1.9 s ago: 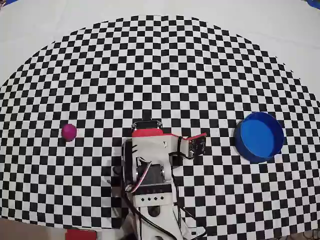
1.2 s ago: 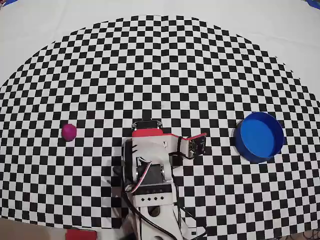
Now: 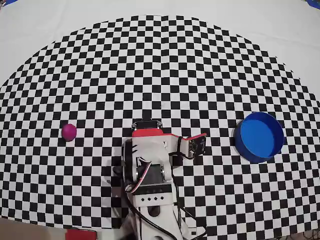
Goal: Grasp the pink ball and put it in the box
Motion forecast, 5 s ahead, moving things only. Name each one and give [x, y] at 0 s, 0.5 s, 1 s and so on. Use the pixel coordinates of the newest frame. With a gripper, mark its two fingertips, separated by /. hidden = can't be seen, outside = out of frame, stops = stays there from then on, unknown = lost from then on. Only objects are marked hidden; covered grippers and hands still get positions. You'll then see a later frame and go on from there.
gripper: [149, 106]/[149, 106] [149, 106]/[149, 106] [148, 106]/[148, 106] [148, 106]/[148, 106] [148, 102]/[148, 102] [149, 70]/[149, 69] [151, 64]/[151, 64] [156, 64]/[156, 64] [156, 62]/[156, 62] [156, 61]/[135, 62] [156, 60]/[134, 61]

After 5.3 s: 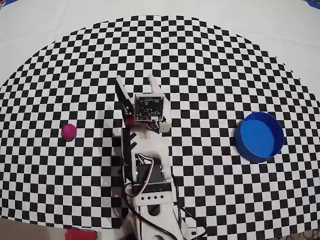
gripper: [149, 60]/[128, 62] [124, 65]/[103, 70] [96, 73]/[77, 82] [82, 81]/[64, 92] [69, 88]/[52, 101] [63, 94]/[47, 107] [64, 97]/[49, 110] [67, 103]/[53, 115] [64, 104]/[50, 116] [66, 107]/[52, 119] [67, 109]/[54, 121]

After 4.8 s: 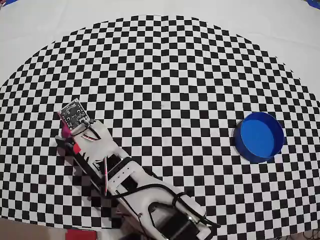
gripper: [67, 109]/[54, 120] [65, 106]/[52, 118] [69, 105]/[56, 116] [71, 104]/[57, 115] [71, 105]/[58, 116] [73, 108]/[60, 118] [72, 107]/[59, 118] [70, 105]/[57, 116] [68, 109]/[56, 119] stops

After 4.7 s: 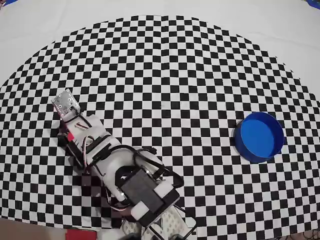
pink ball: [69, 132] [69, 132] [69, 132] [69, 132] [69, 132] [68, 130] [67, 129] [66, 127] [65, 116] [69, 109] [84, 97]
gripper: [69, 108]/[57, 119] [68, 108]/[56, 118] [68, 108]/[56, 118] [68, 107]/[56, 118] [69, 109]/[57, 119] [69, 109]/[57, 119] [67, 108]/[60, 114] [65, 103]/[58, 109] [63, 93]/[56, 99] [68, 87]/[60, 93] [87, 76]/[78, 81]

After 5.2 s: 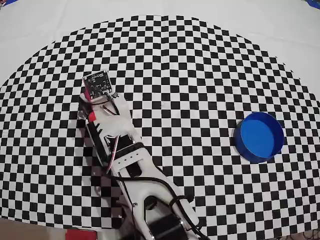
pink ball: [91, 92] [103, 89] [130, 78] [150, 77] [181, 81] [207, 91] [225, 100] [244, 113] [259, 129] hidden hidden
gripper: [94, 72]/[85, 76] [110, 68]/[100, 71] [138, 57]/[127, 59] [163, 57]/[151, 57] [197, 61]/[186, 59] [225, 73]/[214, 68] [242, 84]/[232, 78] [265, 101]/[256, 93] [282, 118]/[275, 109] [285, 125]/[278, 116] [286, 125]/[279, 116]

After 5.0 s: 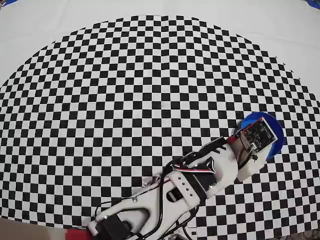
gripper: [286, 125]/[279, 116] [289, 122]/[282, 113] [291, 120]/[284, 112] [293, 120]/[286, 112] [291, 116]/[285, 108] [291, 114]/[285, 107] [292, 114]/[285, 107] [292, 114]/[286, 107] [292, 114]/[286, 106] [292, 114]/[286, 106] [295, 112]/[283, 99]

